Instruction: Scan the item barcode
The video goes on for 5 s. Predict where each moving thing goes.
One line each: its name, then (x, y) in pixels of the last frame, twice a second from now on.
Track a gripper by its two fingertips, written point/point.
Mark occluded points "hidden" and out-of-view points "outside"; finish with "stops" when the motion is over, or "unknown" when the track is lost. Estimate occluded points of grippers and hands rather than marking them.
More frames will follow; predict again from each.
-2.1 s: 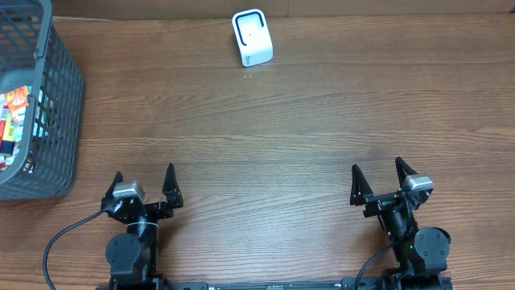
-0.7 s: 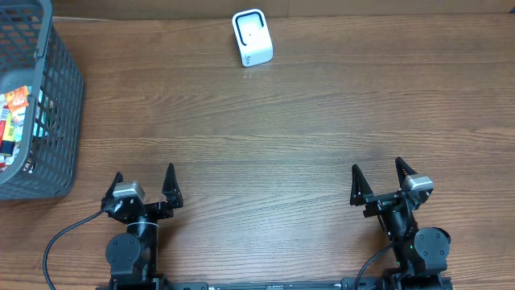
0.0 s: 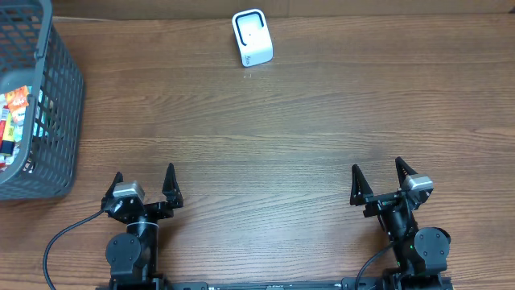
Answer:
left gripper: (119, 172)/(171, 163) (110, 175)/(162, 161) (107, 176)/(159, 161) (107, 175)/(159, 161) (106, 169)/(164, 161) (82, 151)/(163, 159) (44, 109)/(140, 113) (45, 40)/(123, 39) (4, 28)/(63, 24) outside (0, 89)/(17, 84)

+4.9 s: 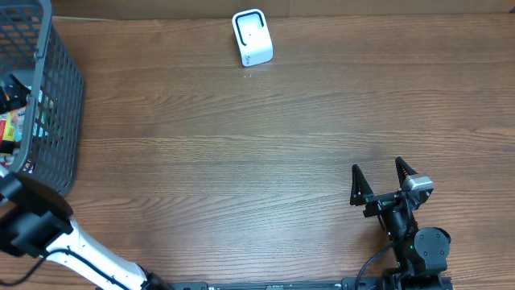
small orange packet: (17, 100) (17, 100) (19, 98) (19, 98) hidden (61, 28) (146, 35) hidden hidden hidden hidden
teal wipes pack: (27, 114) (27, 114) (27, 114) (27, 114) hidden (77, 51) (166, 66) (274, 125) (323, 153) (329, 157) (332, 159)
left gripper: (0, 87)/(14, 79) (0, 95)/(23, 97) (7, 90)/(25, 96) (10, 89)/(26, 95) outside (74, 44)/(103, 61) (166, 56)/(188, 73) (271, 122)/(291, 133) (320, 154)/(338, 162) (325, 156)/(344, 163) (328, 153)/(348, 160)

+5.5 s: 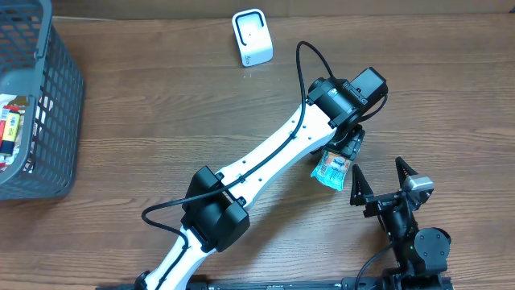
left gripper: (331, 151)/(352, 156) (327, 158)/(348, 164) (326, 157)/(348, 163) (325, 156)/(348, 162) (315, 145)/(341, 158) (298, 127)/(328, 152) (282, 109)/(315, 147) (267, 134)/(293, 148) (264, 142)/(288, 151) (262, 143)/(291, 151) (256, 133)/(288, 137)

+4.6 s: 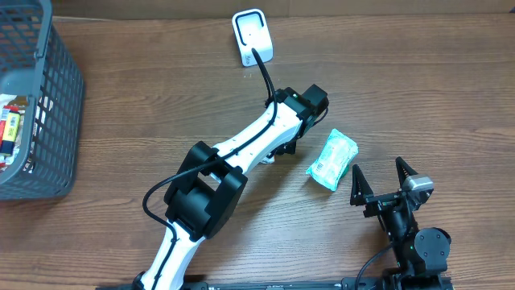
teal wipes pack: (332, 160) (332, 160) (332, 160) (332, 160) (333, 159) (333, 153) (319, 134) (299, 144) (302, 157) stops
left gripper: (262, 143)/(291, 151) (255, 131)/(287, 133) (288, 137)/(313, 146) (318, 148)/(332, 158) (324, 151)/(334, 161) (323, 145)/(331, 156) (307, 125)/(315, 135) (288, 134)/(298, 142) (269, 138)/(293, 140) (176, 97)/(212, 98) (16, 32)/(55, 36)

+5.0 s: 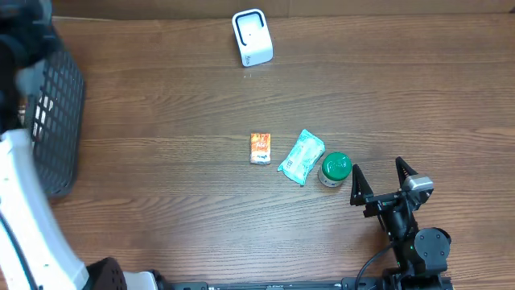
beige and brown snack pouch: (16, 133) (16, 133) (16, 133) (17, 133) (19, 135) (21, 134) (33, 125) (58, 102) (83, 79) (154, 118) (203, 151)
yellow highlighter: hidden (10, 134) (10, 134) (10, 134) (11, 133) (11, 130) (17, 118) (34, 93) (51, 69) hidden hidden
red stick packet: hidden (2, 131) (2, 131) (4, 132) (9, 132) (14, 133) (27, 124) (49, 102) (72, 81) (144, 118) (197, 151)
left gripper: (16, 32)/(55, 36) outside outside (0, 124)/(18, 128) (3, 121)/(22, 126) (6, 121)/(23, 126) (18, 111)/(34, 118) (43, 91)/(64, 100) (69, 70)/(94, 82) (145, 106)/(164, 119) (197, 132)/(213, 143)

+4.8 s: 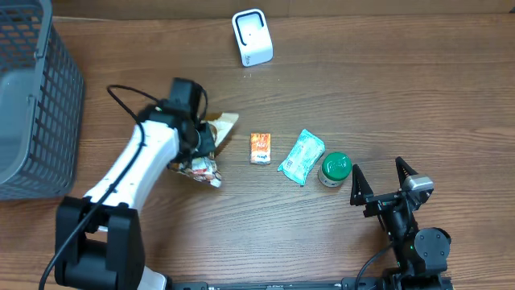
left gripper: (198, 135)/(212, 148) (196, 128)/(214, 135) (193, 121)/(216, 121) (178, 106)/(189, 123) (172, 100)/(179, 124) stops
right gripper: (355, 164)/(398, 157) (355, 164)/(398, 157) (355, 164)/(398, 157) (355, 164)/(398, 157) (353, 165)/(394, 160) (365, 160)/(407, 160) (368, 136)/(407, 136) (334, 117)/(360, 107) (289, 139)/(302, 122) (263, 151)/(268, 129) (263, 151)/(268, 130)

